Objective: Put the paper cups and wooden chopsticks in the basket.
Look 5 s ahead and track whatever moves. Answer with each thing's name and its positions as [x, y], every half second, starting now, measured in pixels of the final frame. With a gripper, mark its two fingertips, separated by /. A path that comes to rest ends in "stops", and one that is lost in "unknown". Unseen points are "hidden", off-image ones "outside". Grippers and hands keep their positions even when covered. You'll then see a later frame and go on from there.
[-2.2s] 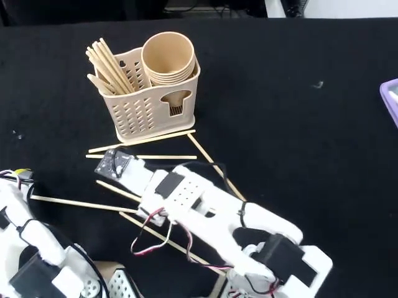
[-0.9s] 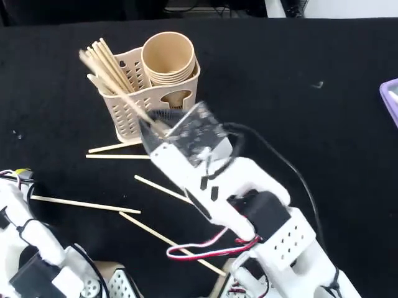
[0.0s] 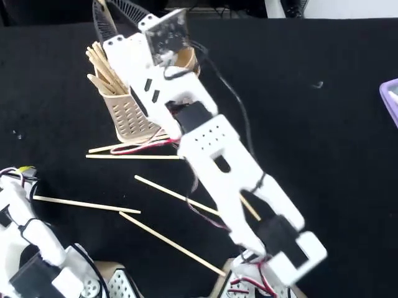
wooden chopstick: [115, 30] [129, 53] [142, 76] [142, 76] [142, 76] [142, 76] [142, 76] [147, 77] [153, 79] [150, 81] [148, 82]
wooden chopstick: [142, 141] [142, 141] [142, 141] [142, 141] [142, 141] [142, 144] [143, 149] stops
wooden chopstick: [141, 157] [141, 157] [141, 157] [141, 157] [141, 157] [141, 159] [142, 165] [144, 169] [143, 168] [142, 166] [141, 165]
beige plastic basket: [149, 96] [149, 96] [149, 96] [149, 96] [149, 96] [149, 96] [149, 96] [155, 97] [165, 98] stops
stack of paper cups: [169, 68] [169, 68] [169, 68] [169, 68] [169, 68] [169, 68] [169, 68] [176, 66] [185, 63] stops
left gripper: [35, 168]/[30, 166] [35, 167]/[30, 166] [36, 167]/[31, 166] [52, 150]/[45, 147] [82, 128]/[71, 121] [101, 138]/[87, 130] [105, 164]/[93, 150] [114, 176]/[101, 156] [123, 174]/[109, 156] [117, 174]/[105, 158] [112, 175]/[102, 160]
right gripper: [95, 0]/[107, 0] [124, 50]/[140, 47] [153, 99]/[173, 94] [208, 147]/[225, 144] [223, 150]/[240, 148] [225, 147]/[243, 145] stops

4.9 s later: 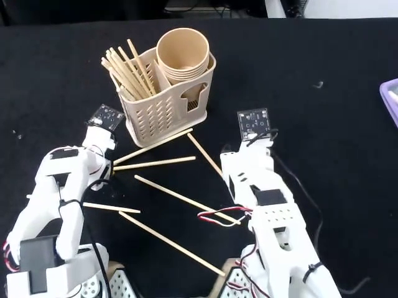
wooden chopstick: [143, 151] [143, 151] [143, 151] [143, 151] [143, 150] [143, 149] [144, 149] [145, 149] [151, 174] [148, 188] [139, 186]
wooden chopstick: [141, 165] [141, 165] [141, 165] [141, 165] [141, 165] [140, 161] [140, 155] [143, 153] [151, 175] [148, 189] [147, 192]
left gripper: [113, 174]/[103, 160] [108, 176]/[99, 161] [104, 178]/[96, 162] [103, 179]/[95, 164] [106, 179]/[98, 165] [108, 178]/[101, 166] [109, 176]/[104, 167] [110, 174]/[107, 169] [110, 192]/[107, 187] [107, 206]/[105, 201] [108, 209]/[100, 198]

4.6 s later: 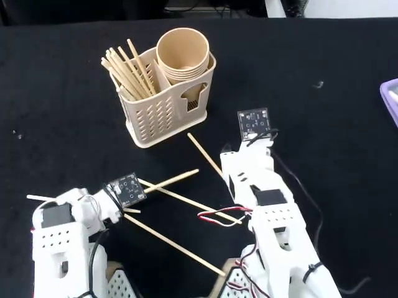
wooden chopstick: [147, 191] [137, 184] [131, 178] [131, 178] [131, 177] [132, 177] [131, 175] [129, 170] [124, 172] [118, 174] [107, 128]
wooden chopstick: [147, 191] [147, 192] [147, 190] [147, 190] [146, 190] [146, 189] [141, 185] [131, 175] [125, 174] [119, 176] [108, 130]
wooden chopstick: [84, 204] [84, 204] [84, 204] [84, 204] [84, 204] [84, 203] [84, 203] [84, 204] [83, 208] [82, 212] [81, 213]
left gripper: [107, 209]/[104, 204] [108, 209]/[99, 197] [129, 200]/[108, 179] [133, 193]/[115, 173] [134, 196]/[116, 173] [136, 199]/[117, 173] [133, 195]/[118, 173] [124, 183]/[118, 172] [119, 182]/[114, 174] [112, 184]/[107, 178] [104, 133]/[97, 131]

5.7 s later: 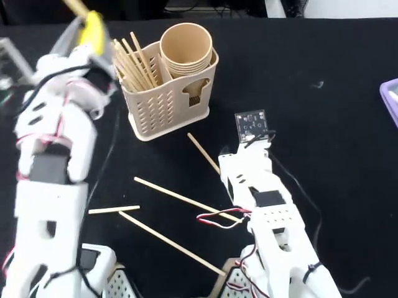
wooden chopstick: [88, 17] [120, 41] [152, 64] [159, 70] stops
wooden chopstick: [87, 19] [113, 47] [140, 75] [145, 80] stops
wooden chopstick: [188, 200] [188, 200] [188, 200] [188, 200] [188, 200] [188, 200] [189, 197] [190, 192] [190, 192] [191, 191] [192, 188]
wooden chopstick: [224, 177] [224, 177] [224, 177] [224, 177] [224, 177] [224, 177] [224, 177] [224, 177] [225, 176] [232, 170] [230, 172]
left gripper: [93, 12]/[80, 17] [118, 17]/[100, 22] [143, 22]/[120, 28] [94, 48]/[70, 50] [77, 99]/[56, 99] [72, 155]/[55, 152] [70, 178]/[55, 174] stops
right gripper: [223, 148]/[241, 147] [223, 148]/[241, 147] [223, 148]/[241, 147] [222, 150]/[240, 148] [208, 174]/[223, 167] [190, 203]/[203, 190] [186, 210]/[199, 193] [192, 205]/[207, 185] [205, 204]/[223, 180] [210, 201]/[231, 174] [210, 196]/[229, 171]

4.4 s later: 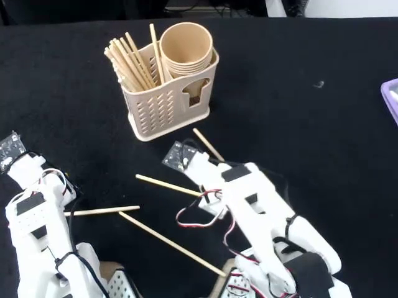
wooden chopstick: [190, 192] [192, 189] [193, 187] [192, 183] [200, 178] [199, 178] [193, 192] [189, 163] [168, 73] [144, 31] [147, 48]
wooden chopstick: [232, 170] [230, 171] [229, 174] [229, 175] [229, 175] [229, 176] [215, 198] [205, 177] [173, 99] [142, 49] [144, 61]
right gripper: [210, 202]/[231, 174] [210, 197]/[230, 171] [207, 196]/[217, 183] [203, 193]/[207, 188] [210, 188]/[216, 180] [210, 190]/[228, 171] [207, 202]/[214, 193] [195, 175]/[202, 169] [166, 97]/[178, 88] [134, 56]/[149, 47] [135, 120]/[148, 107]

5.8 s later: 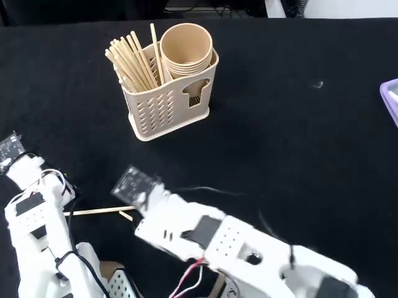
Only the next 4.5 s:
wooden chopstick: [81, 213] [84, 212] [94, 212] [107, 212] [106, 210] [99, 201] [102, 193] [132, 192] [152, 193] [142, 194]
wooden chopstick: [172, 243] hidden hidden [174, 212] hidden hidden hidden hidden [219, 215] hidden
left gripper: [68, 178]/[53, 174] [42, 192]/[28, 190] [32, 197]/[19, 196] stops
right gripper: [136, 222]/[148, 204] [130, 225]/[137, 203] [129, 220]/[135, 200] [127, 213]/[132, 197] [111, 216]/[115, 200] [117, 207]/[120, 197] [132, 200]/[134, 194] [159, 202]/[162, 196] [174, 204]/[178, 198] [168, 204]/[170, 199]

